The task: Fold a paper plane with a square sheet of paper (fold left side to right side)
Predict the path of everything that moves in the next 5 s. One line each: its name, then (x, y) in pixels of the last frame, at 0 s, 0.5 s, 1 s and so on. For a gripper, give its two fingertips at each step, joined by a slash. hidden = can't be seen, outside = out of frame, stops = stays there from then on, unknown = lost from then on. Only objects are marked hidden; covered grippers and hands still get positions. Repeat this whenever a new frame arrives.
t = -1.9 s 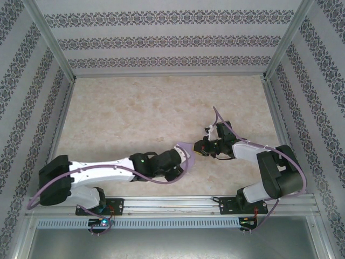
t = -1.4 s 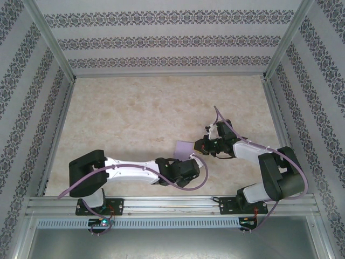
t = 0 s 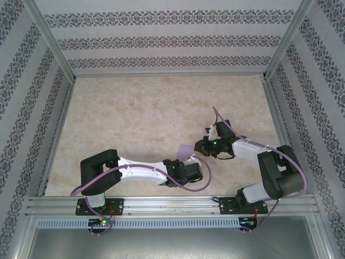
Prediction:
purple paper sheet: (184, 160) (187, 160) (188, 158) (188, 155) (189, 154) stops
robot's left gripper: (182, 170)/(182, 170) (184, 171)/(184, 171) (186, 170)/(186, 170) (188, 164)/(188, 164) (189, 161)/(189, 161) (190, 161)/(190, 161) (191, 161)/(191, 161) (191, 160)/(191, 160) (191, 161)/(191, 161) (189, 161)/(191, 161) (187, 158)/(191, 157)
robot's right gripper: (193, 150)/(194, 150) (208, 141)/(215, 144) (209, 149)/(216, 152) (205, 152)/(212, 155) (200, 152)/(206, 156) (196, 149)/(201, 153) (194, 149)/(199, 153) (193, 149)/(198, 152) stops

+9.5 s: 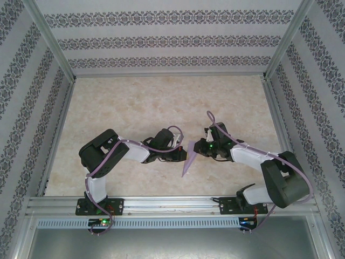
robot's left gripper: (187, 157)/(187, 157) (187, 157)/(187, 157) (186, 157)/(187, 157) (178, 150)/(180, 150) (189, 159)/(190, 159) (187, 164)/(188, 164) (186, 164)/(187, 164) (185, 165)/(186, 165) stops
robot's right gripper: (194, 149)/(195, 150) (194, 151)/(196, 151) (196, 153)/(196, 153) (196, 153)/(196, 153) (195, 153)/(195, 153) (195, 153)/(195, 153) (195, 152)/(195, 152) (195, 152)/(195, 152) (197, 146)/(197, 146) (194, 156)/(194, 156) (191, 157)/(191, 157)

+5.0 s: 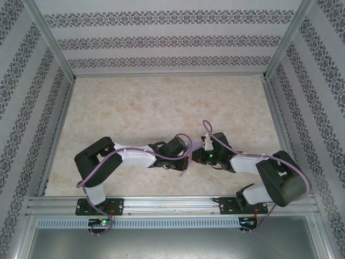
purple paper sheet: (190, 153) (190, 153) (190, 153) (190, 153) (189, 152) (187, 152) (185, 152) stops
robot's right gripper: (191, 157)/(191, 157) (192, 153)/(192, 153) (196, 147)/(196, 147) (201, 142)/(201, 142) (206, 131)/(206, 131) (187, 152)/(187, 152) (186, 155)/(186, 155) stops

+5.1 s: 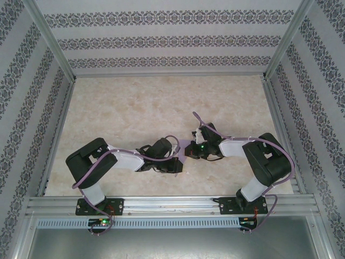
robot's left gripper: (181, 170)/(183, 170) (179, 173)/(180, 173) (178, 175)/(179, 175) (173, 177)/(175, 177) (178, 165)/(179, 165) (179, 166)/(179, 166) (179, 166)/(179, 166) (179, 166)/(179, 166) (187, 158)/(187, 158) (186, 158)/(186, 158) (183, 163)/(183, 163)
robot's right gripper: (184, 155)/(184, 155) (184, 155)/(184, 155) (184, 155)/(184, 155) (183, 155)/(183, 155) (183, 155)/(183, 155) (183, 155)/(183, 155) (186, 144)/(186, 144) (187, 146)/(187, 146) stops

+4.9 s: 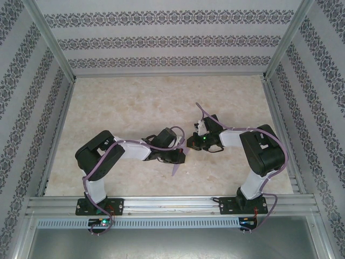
purple paper sheet: (182, 153) (182, 153) (182, 153) (181, 154) (181, 155) (181, 155) (181, 155) (181, 152) (179, 138) (170, 147) (166, 152)
robot's left gripper: (185, 161)/(185, 161) (179, 168)/(179, 168) (176, 175)/(176, 175) (173, 178)/(174, 178) (159, 152)/(164, 154) (140, 146)/(150, 148) (137, 147)/(148, 149) (134, 148)/(146, 151) (130, 143)/(142, 144) (130, 142)/(141, 140) (131, 143)/(141, 141)
robot's right gripper: (186, 147)/(186, 147) (187, 147)/(187, 147) (187, 146)/(187, 146) (188, 142)/(189, 142) (189, 133)/(197, 135) (179, 144)/(188, 147) (176, 151)/(185, 152) (181, 155)/(181, 155) (186, 139)/(186, 139) (174, 145)/(174, 145) (172, 151)/(172, 151)

